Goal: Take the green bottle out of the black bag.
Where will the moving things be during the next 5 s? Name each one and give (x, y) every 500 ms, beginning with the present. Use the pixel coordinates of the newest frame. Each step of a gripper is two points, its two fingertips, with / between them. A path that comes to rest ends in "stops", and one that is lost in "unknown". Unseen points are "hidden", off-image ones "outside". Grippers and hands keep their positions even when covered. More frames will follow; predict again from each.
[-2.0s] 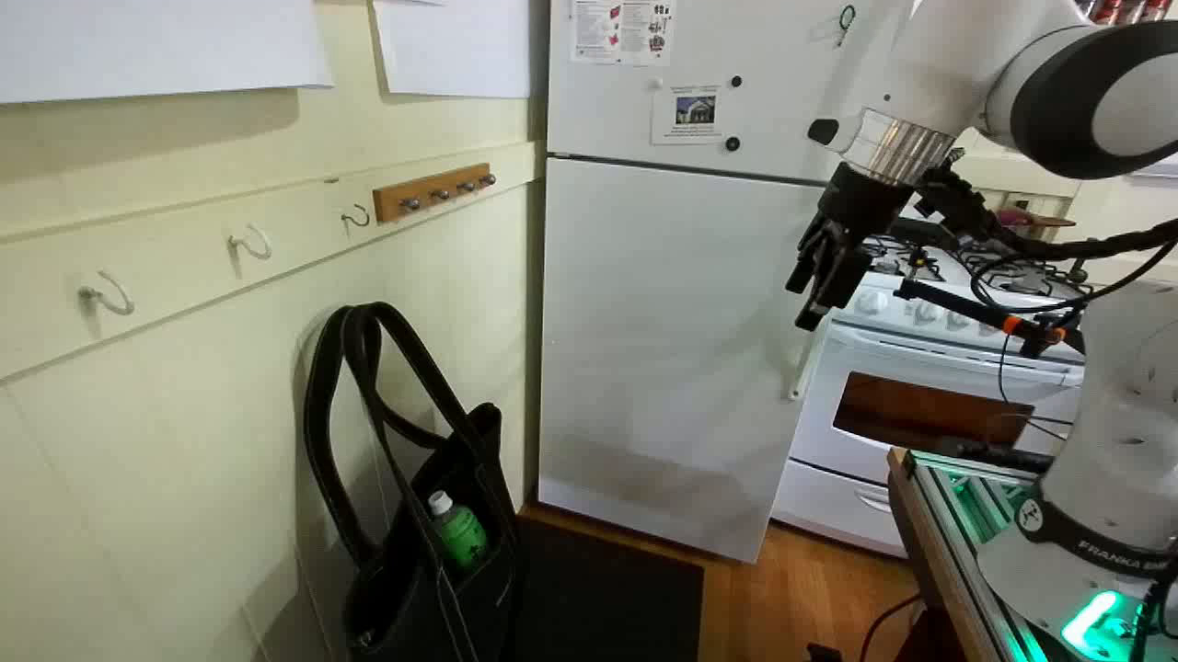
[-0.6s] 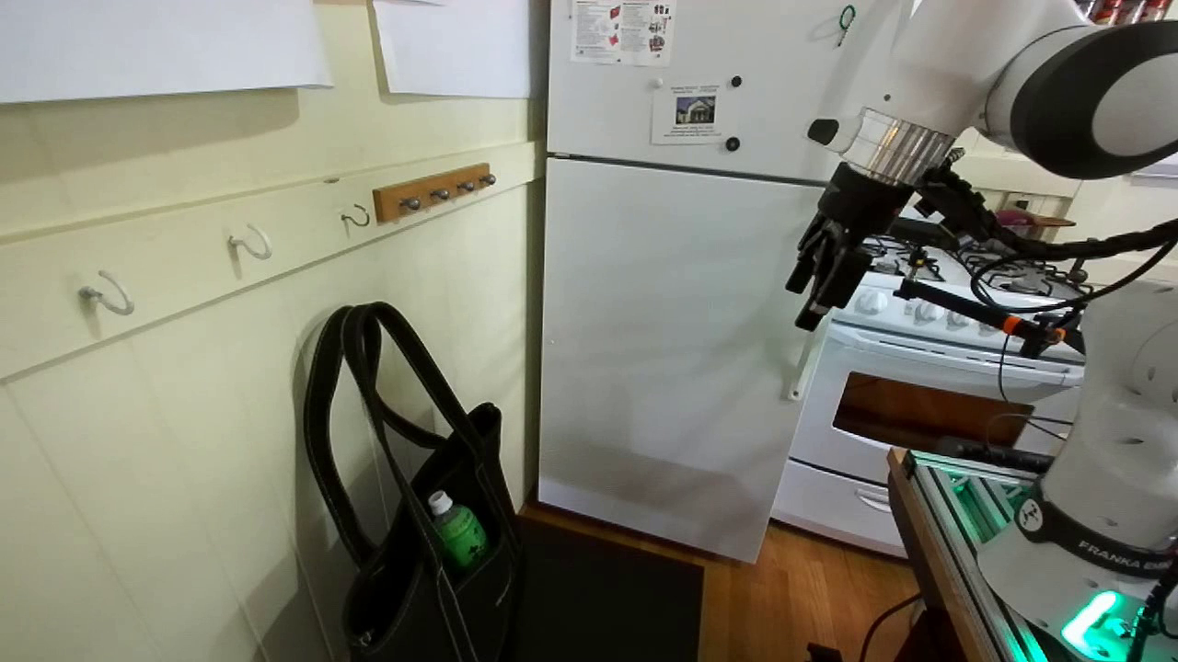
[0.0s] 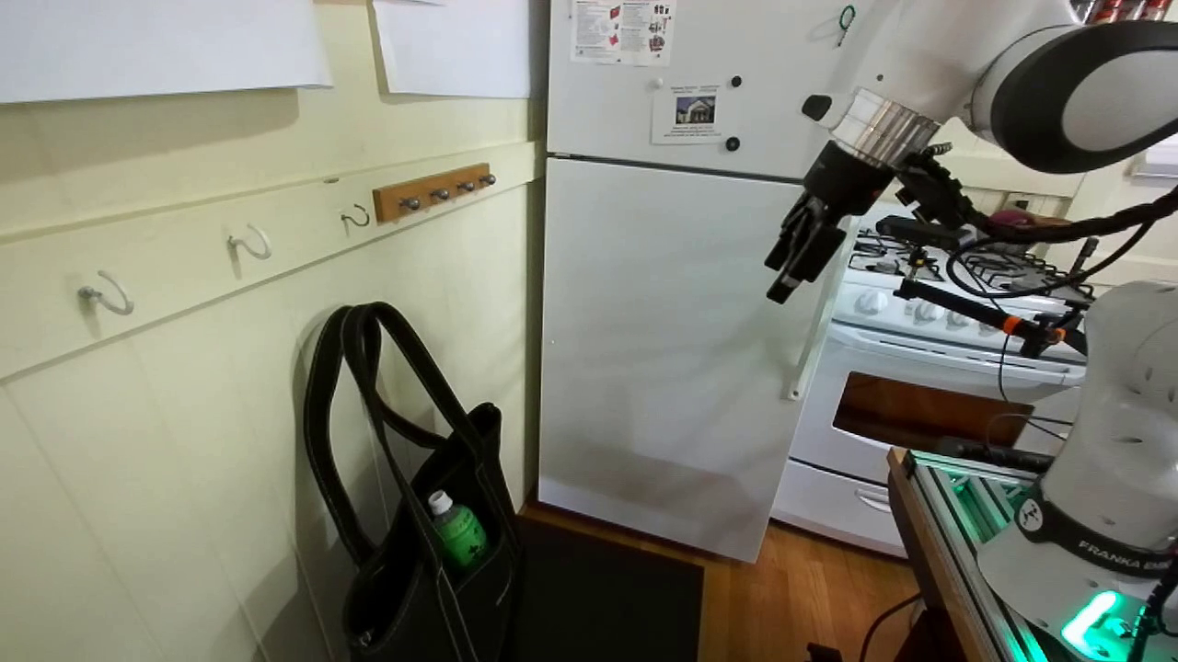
gripper: (768, 268)/(771, 300) (692, 247)/(687, 276) (617, 263)/(604, 295) (590, 276)/(574, 310) (586, 274)/(566, 306) (545, 281)/(511, 308) (495, 298)/(452, 323) (459, 310)/(410, 335) (429, 317)/(376, 341) (402, 328)/(362, 345) (380, 337)/(374, 340)

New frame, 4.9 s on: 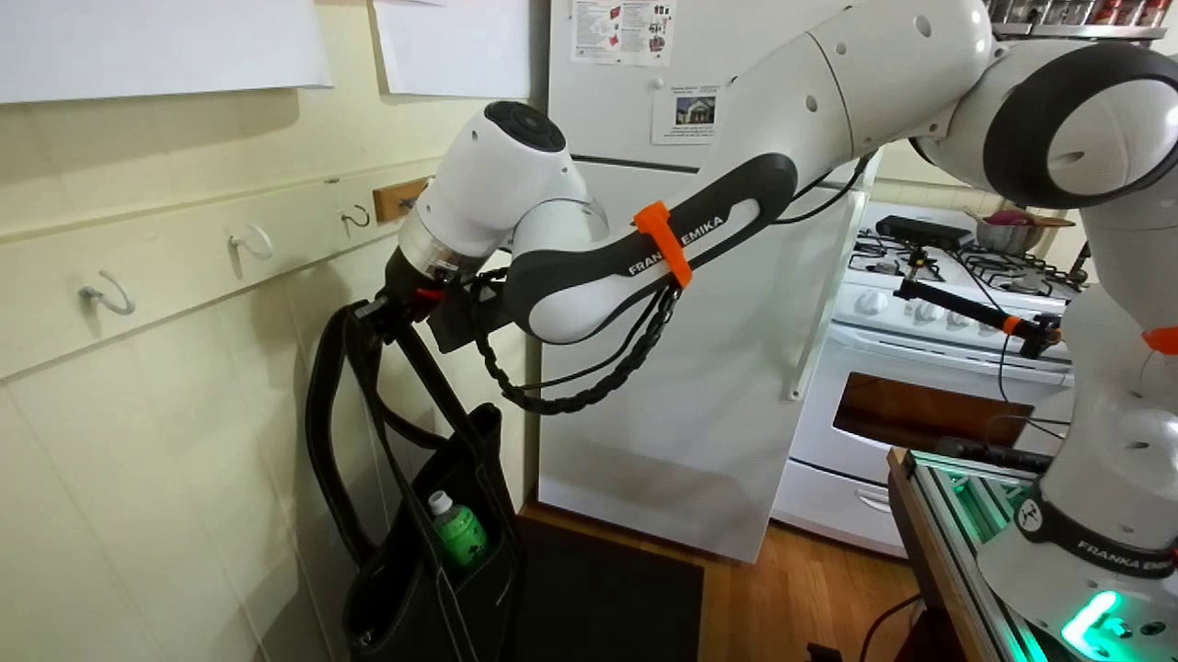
gripper: (385, 337)/(369, 343) (377, 335)/(376, 335) (380, 335)/(380, 336) (405, 334)/(381, 351) (411, 336)/(366, 370) (382, 348)/(337, 382) (354, 363)/(334, 378) (346, 363)/(343, 366) (395, 371)/(392, 374) (460, 403)/(459, 406) (549, 419)/(548, 422)

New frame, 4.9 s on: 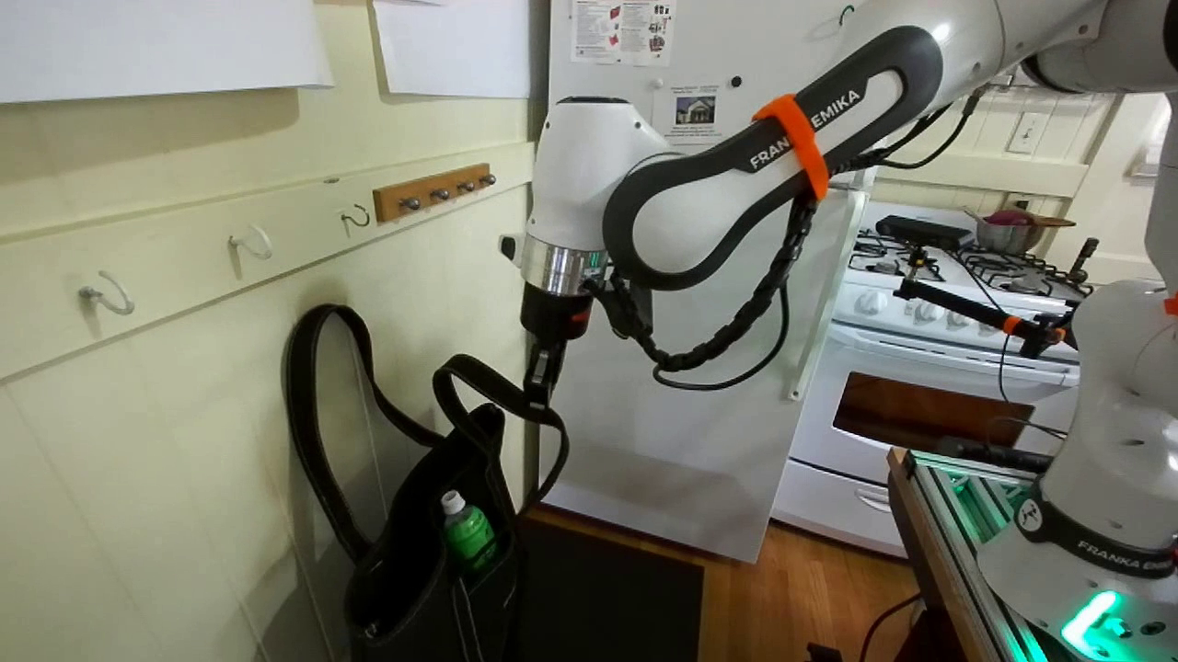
gripper: (538, 415)/(537, 418) (614, 433)/(613, 443) (645, 414)/(644, 448) (649, 387)/(648, 427) (577, 367)/(564, 405) (562, 381)/(546, 419) (557, 401)/(539, 438) (529, 434)/(510, 471) (508, 454)/(491, 492) (490, 465)/(475, 504) (476, 474)/(461, 513)

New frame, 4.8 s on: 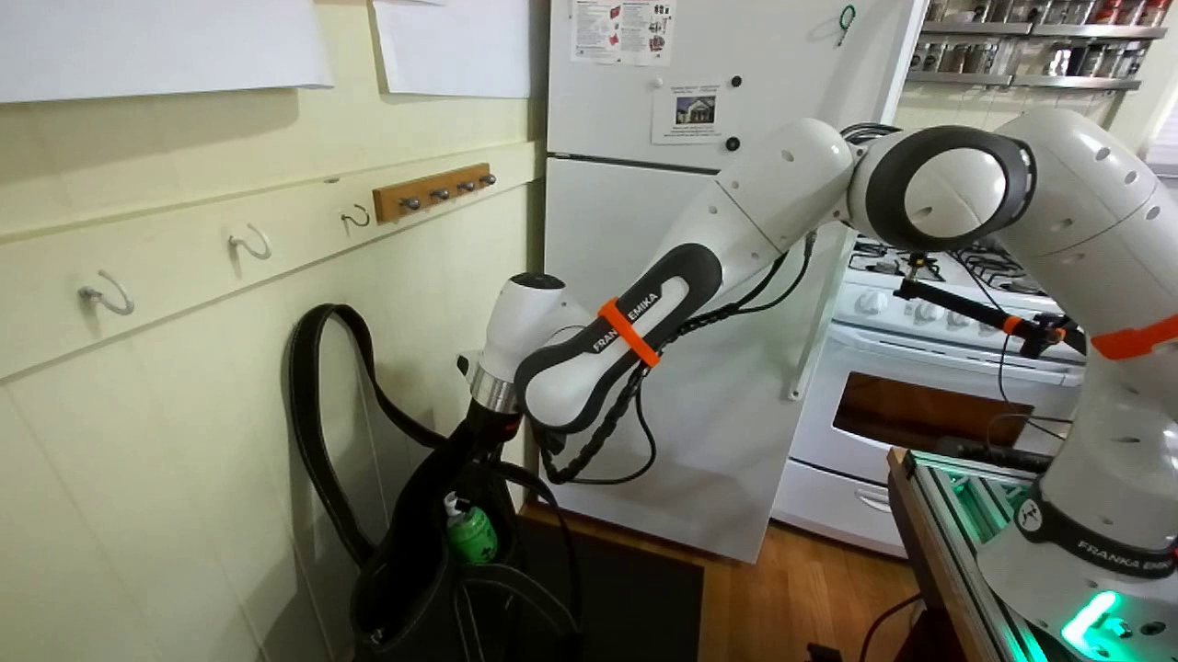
green bottle: (473, 541) (473, 541) (473, 541) (472, 539) (467, 530) (467, 507) (458, 485) (445, 464) (431, 443) (421, 476) (409, 508)
gripper: (480, 468)/(465, 507) (470, 484)/(457, 522) (461, 495)/(451, 524) (452, 499)/(447, 515) (446, 490)/(441, 506) (441, 452)/(435, 468) (448, 416)/(442, 431) (443, 380)/(437, 395) (414, 374)/(408, 390) (401, 406)/(397, 424) (386, 439)/(385, 458)

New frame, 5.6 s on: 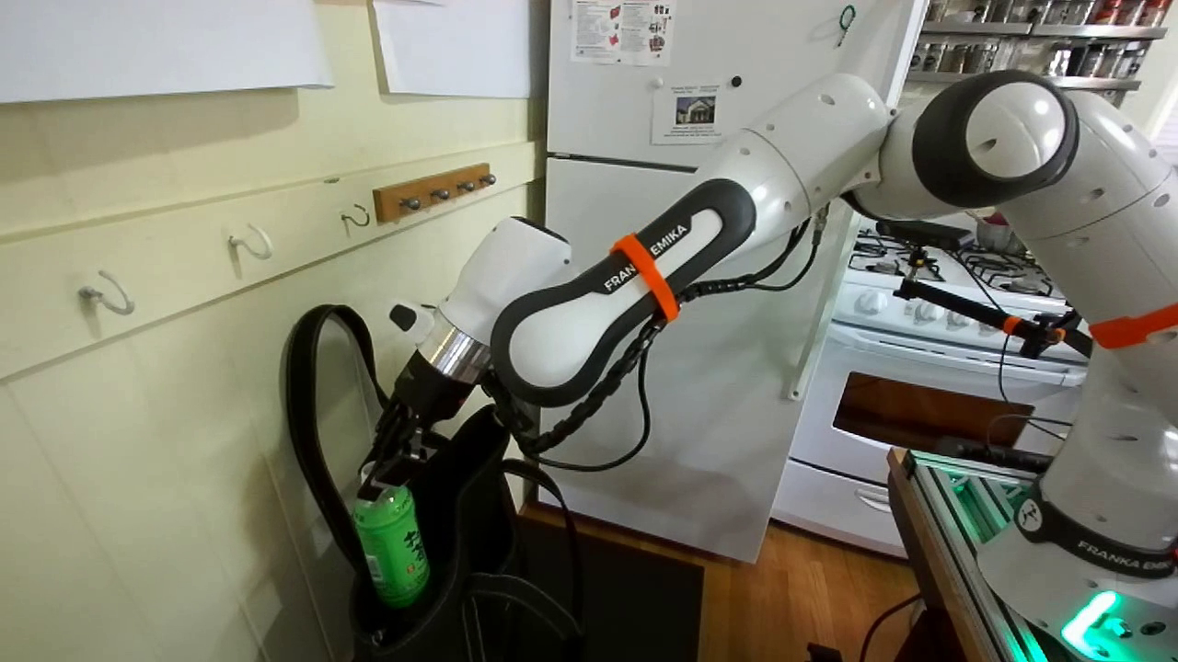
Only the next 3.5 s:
green bottle: (390, 544) (392, 568) hidden hidden hidden hidden hidden hidden
gripper: (368, 475)/(368, 496) (371, 507)/(371, 527) (369, 503)/(370, 540) (367, 486)/(369, 537) (375, 478)/(373, 527) (434, 473)/(432, 515) (505, 473)/(504, 506) (528, 465)/(525, 499)

